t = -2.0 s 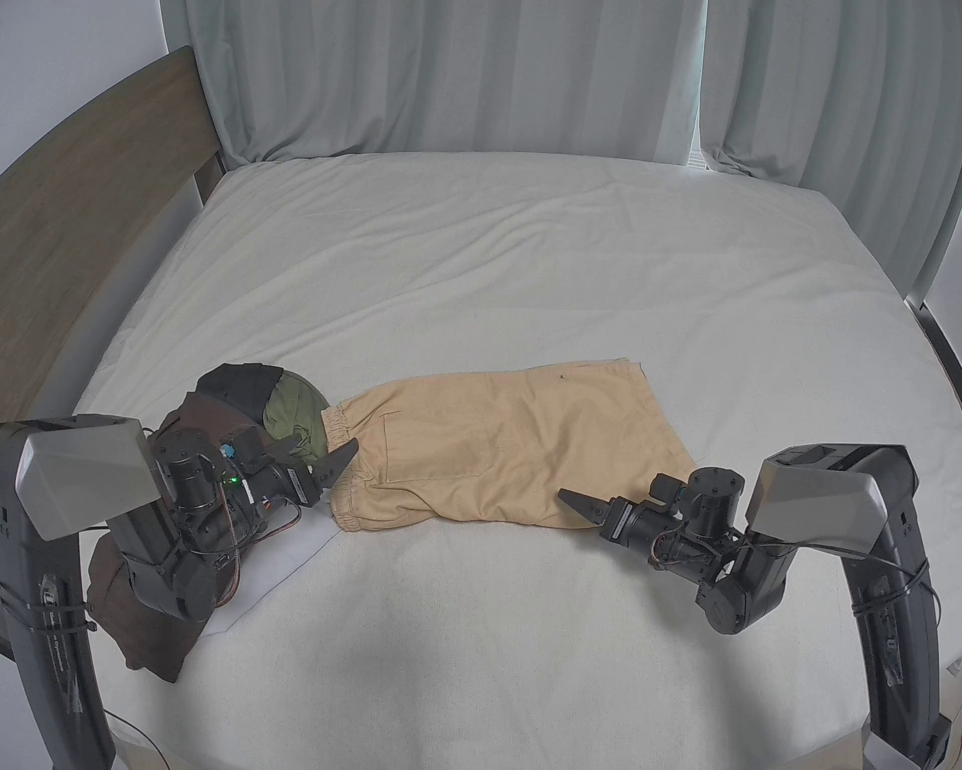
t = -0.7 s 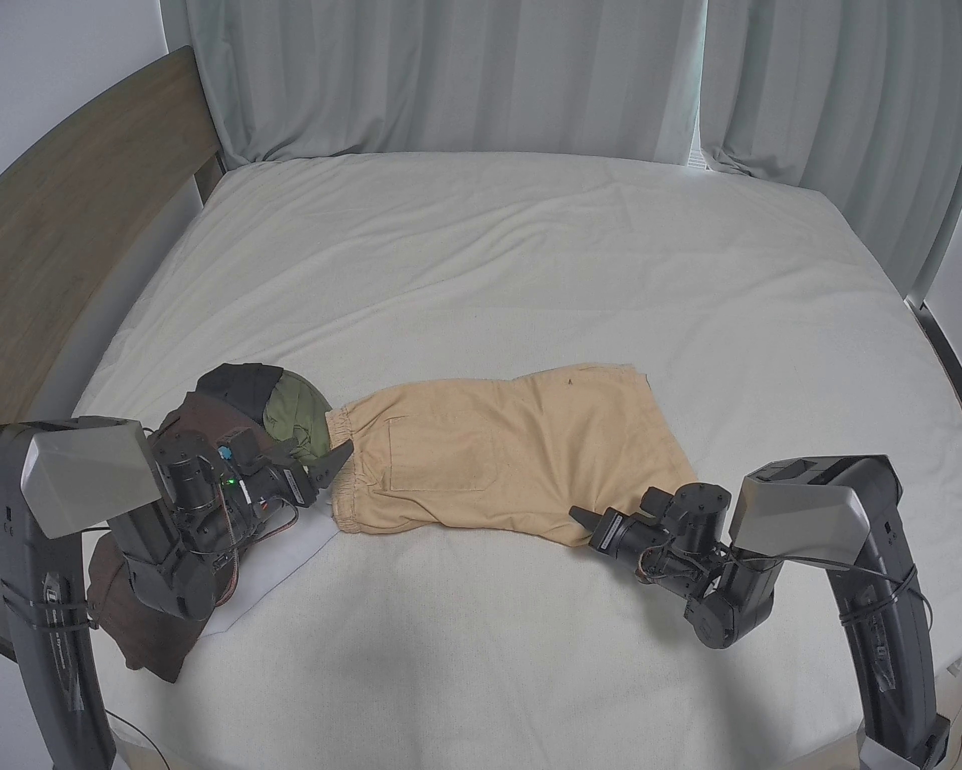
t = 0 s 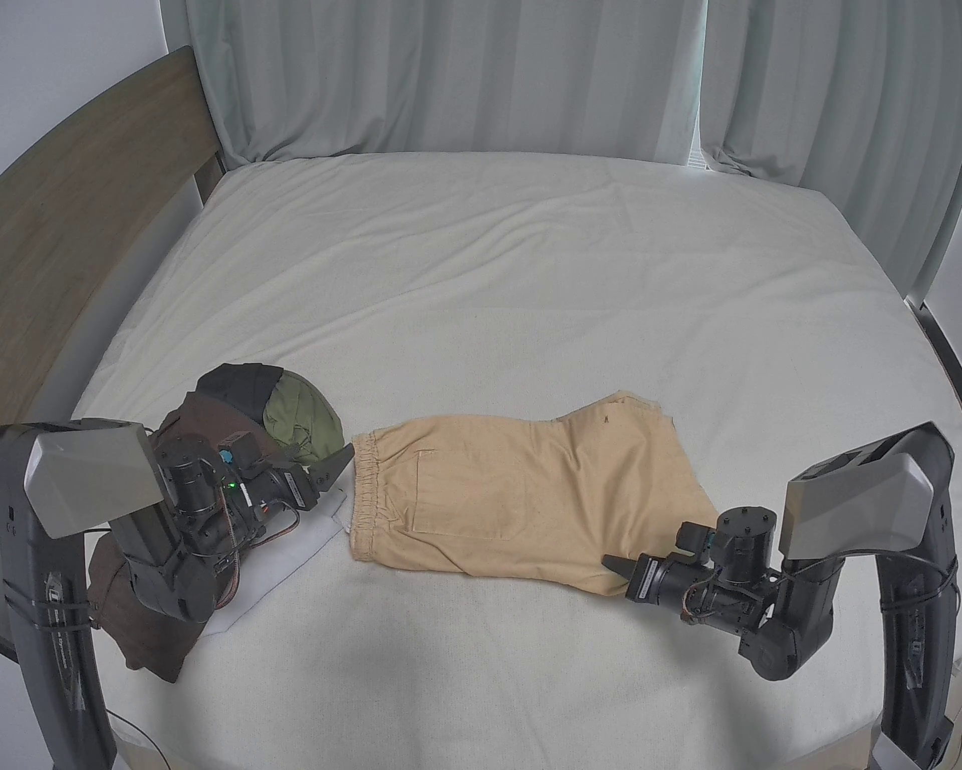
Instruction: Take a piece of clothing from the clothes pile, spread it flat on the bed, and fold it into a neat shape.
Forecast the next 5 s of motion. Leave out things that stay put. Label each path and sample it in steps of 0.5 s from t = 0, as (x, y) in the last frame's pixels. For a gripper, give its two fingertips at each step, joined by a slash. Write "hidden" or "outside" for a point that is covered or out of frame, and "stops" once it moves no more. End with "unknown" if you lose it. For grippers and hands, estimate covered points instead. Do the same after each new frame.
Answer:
tan shorts: (537, 498) (555, 523) (558, 528) (561, 531) (561, 531) (561, 531) (561, 531) (561, 531) (557, 531) (549, 531) (541, 531)
robot's left gripper: (298, 445)/(350, 447) (300, 447)/(351, 450) (317, 459)/(364, 464) (322, 462)/(366, 470) (326, 473)/(368, 483) (332, 488)/(374, 498) (343, 519)/(384, 528) (360, 545)/(400, 550) (392, 535)/(430, 519) (410, 525)/(427, 516) (401, 526)/(406, 524)
robot's right gripper: (606, 554)/(609, 555) (630, 588)/(633, 588) (618, 597)/(637, 597) (579, 688)/(633, 672) (554, 686)/(601, 655) (609, 495)/(642, 483) (647, 453)/(678, 444) (647, 450)/(679, 441) (640, 456)/(671, 444) (637, 459)/(670, 446) (637, 463)/(669, 449)

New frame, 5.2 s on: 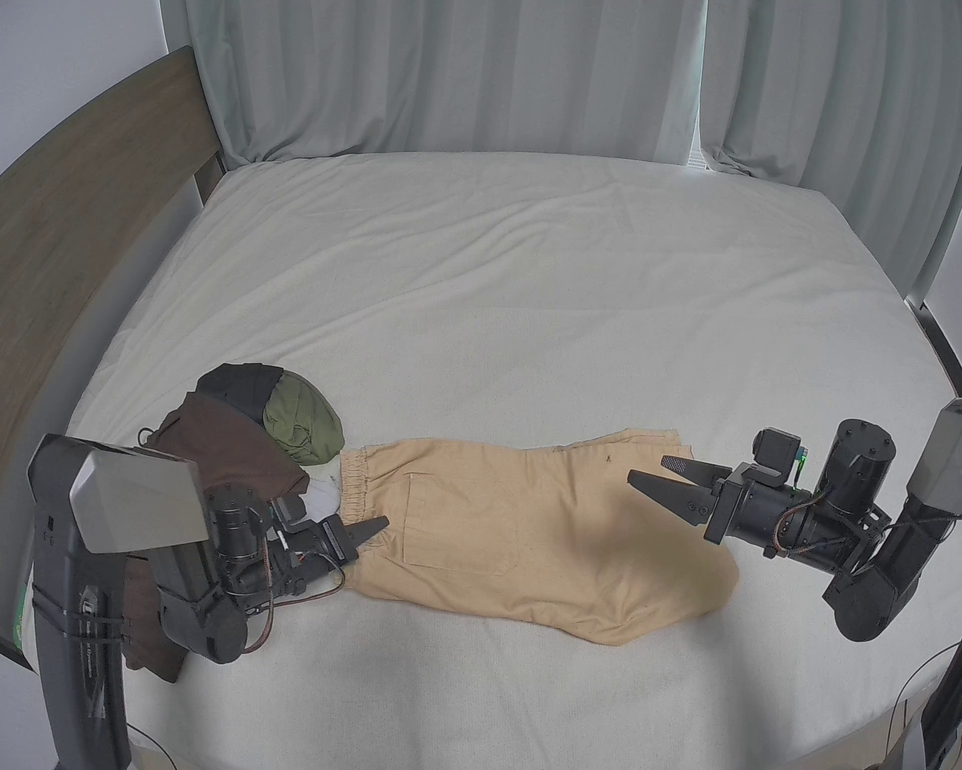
tan shorts: (538, 531) (516, 535) (493, 540) (471, 544) (502, 544) (520, 544) (526, 547) (535, 548) (541, 550) (546, 551) (552, 555)
robot's left gripper: (381, 521)/(385, 519) (336, 514)/(340, 512) (298, 515)/(302, 513) (305, 515)/(309, 513) (389, 499)/(394, 499) (444, 495)/(449, 494) (460, 502)/(465, 502) (495, 500)/(501, 500) (539, 501)/(544, 499) (561, 512)/(567, 511) (545, 510)/(584, 502)
robot's right gripper: (633, 471)/(667, 456) (625, 488)/(660, 470) (617, 495)/(653, 475) (610, 499)/(646, 478) (609, 498)/(645, 475) (611, 494)/(647, 472) (612, 492)/(648, 471) (619, 469)/(655, 451) (629, 447)/(664, 432) stops

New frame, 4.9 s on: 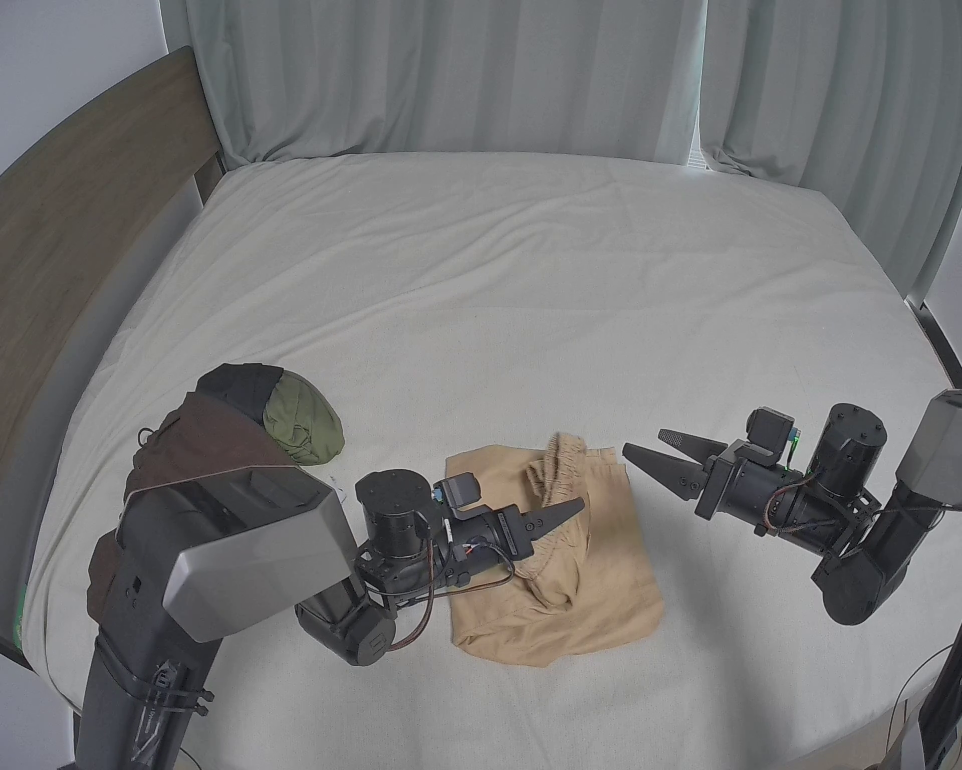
robot's left gripper: (552, 507)/(578, 501) (530, 516)/(574, 510) (462, 503)/(506, 497) (368, 495)/(405, 500) (325, 486)/(361, 505) (322, 504)/(361, 538) (323, 513)/(362, 547) stops
robot's right gripper: (629, 444)/(664, 430) (624, 455)/(660, 440) (619, 465)/(656, 451) (615, 473)/(653, 458) (615, 482)/(653, 467) (623, 521)/(662, 511) (629, 558)/(667, 553) (619, 576)/(656, 577) (589, 584)/(624, 596) (587, 583)/(617, 593) (599, 589)/(603, 590)

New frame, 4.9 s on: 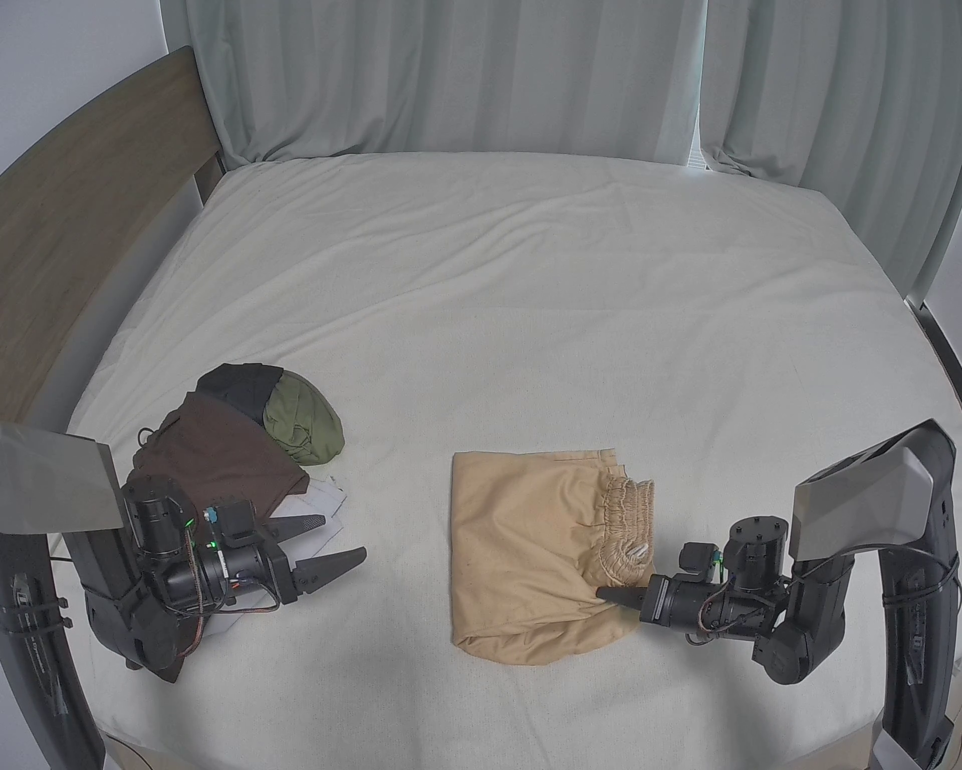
tan shorts: (550, 553) (546, 550) (535, 540) (525, 523) (526, 464) (521, 399) (517, 362) (514, 331) (520, 308) (519, 373) (517, 438)
robot's right gripper: (600, 588)/(604, 589) (596, 582)/(600, 583) (582, 541)/(586, 542) (577, 493)/(579, 494) (575, 421)/(577, 423) (568, 349)/(570, 353) (560, 288)/(562, 292) (553, 280)/(555, 284) (556, 264)/(558, 268) (552, 374)/(554, 377) (561, 458)/(563, 461)

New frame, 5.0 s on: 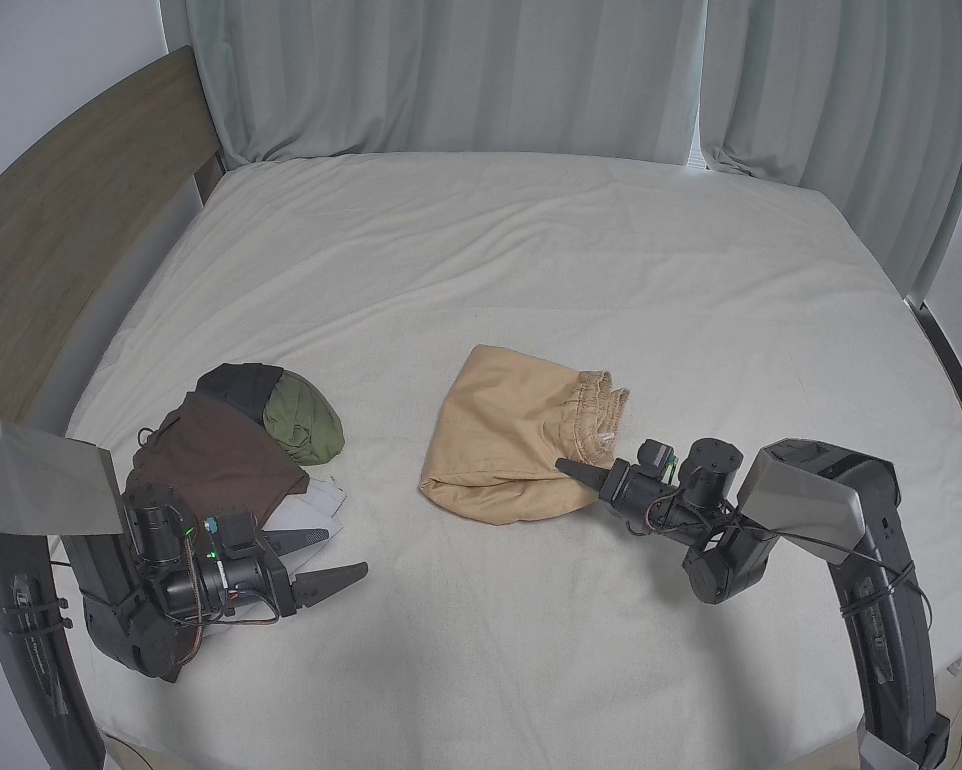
robot's left gripper: (327, 532)/(364, 567) (327, 531)/(364, 566) (327, 530)/(364, 564) (327, 530)/(364, 564) (327, 530)/(364, 564) (327, 531)/(364, 565) (333, 520)/(369, 555) (340, 508)/(376, 566) (344, 561)/(380, 668) (316, 592)/(354, 726) (223, 633)/outside
robot's right gripper: (561, 458)/(563, 461) (551, 470)/(568, 486) (522, 531)/(550, 542) (505, 451)/(528, 466) (545, 401)/(564, 421) (541, 475)/(565, 485) (549, 455)/(573, 467) (612, 474)/(658, 450) (718, 501)/(770, 460) (837, 506)/(883, 453) (925, 555)/outside

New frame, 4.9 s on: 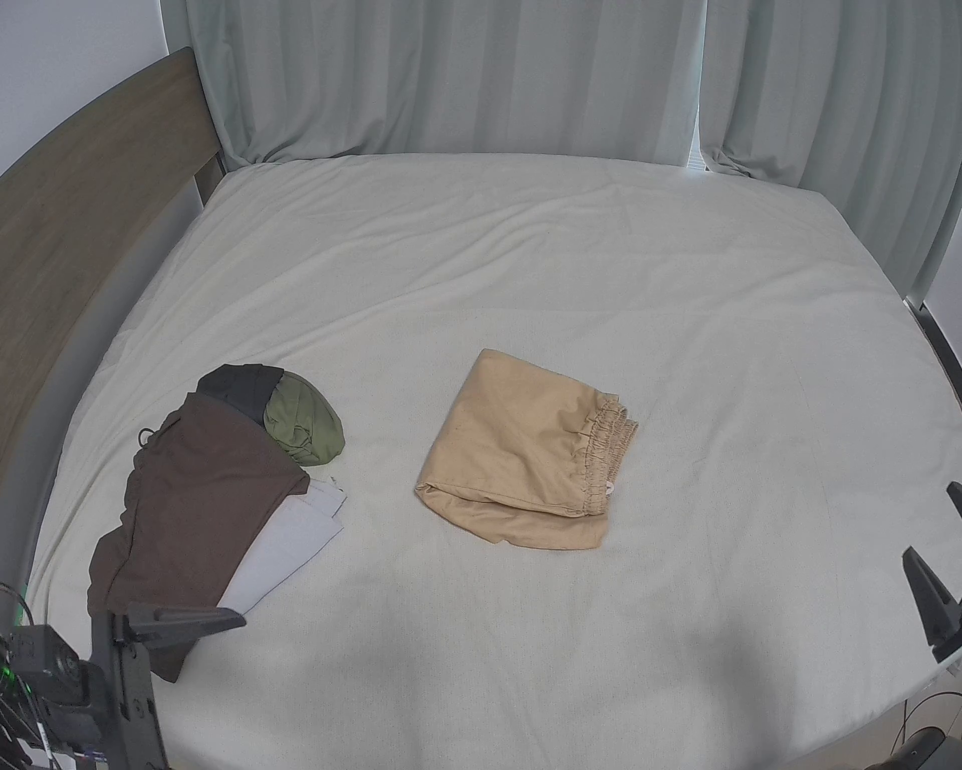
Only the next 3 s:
robot's left gripper: (240, 617)/outside (180, 676)/outside (119, 692)/outside (99, 667)/(170, 763) (54, 638)/(127, 697) (45, 645)/(113, 685) (45, 645)/(113, 685)
robot's right gripper: (912, 544)/(953, 482) (932, 609)/outside (911, 638)/(959, 598) (915, 634)/(961, 605) (912, 638)/(959, 607) stops

